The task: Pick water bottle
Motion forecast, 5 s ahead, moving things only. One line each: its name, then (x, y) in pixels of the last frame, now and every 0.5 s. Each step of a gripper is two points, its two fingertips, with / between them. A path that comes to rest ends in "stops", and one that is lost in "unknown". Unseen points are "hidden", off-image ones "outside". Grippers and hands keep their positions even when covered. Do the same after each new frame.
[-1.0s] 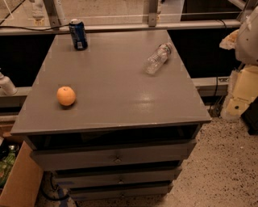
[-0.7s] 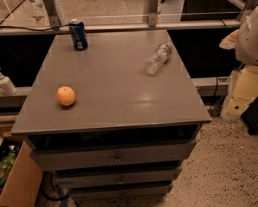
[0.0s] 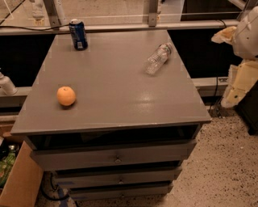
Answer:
robot gripper: (224, 105)/(212, 40) (223, 98)/(211, 35) (221, 91)/(209, 30) (204, 88)/(202, 30) (189, 80)/(193, 25) (179, 71)/(184, 19) (176, 70)/(176, 22) (173, 72)/(168, 27) (171, 74)/(162, 29) (170, 75)/(160, 31) (168, 76)/(156, 34)

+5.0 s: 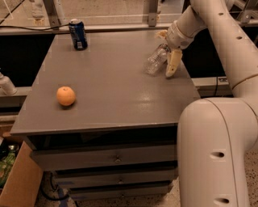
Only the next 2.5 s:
clear plastic water bottle: (158, 59) (159, 59) (159, 58) (158, 51) (154, 42) (151, 36)
robot gripper: (168, 76)/(156, 34) (164, 74)/(155, 42) (159, 68)/(155, 48) (157, 59)/(154, 41) (155, 53)/(152, 32) (152, 48)/(151, 25)

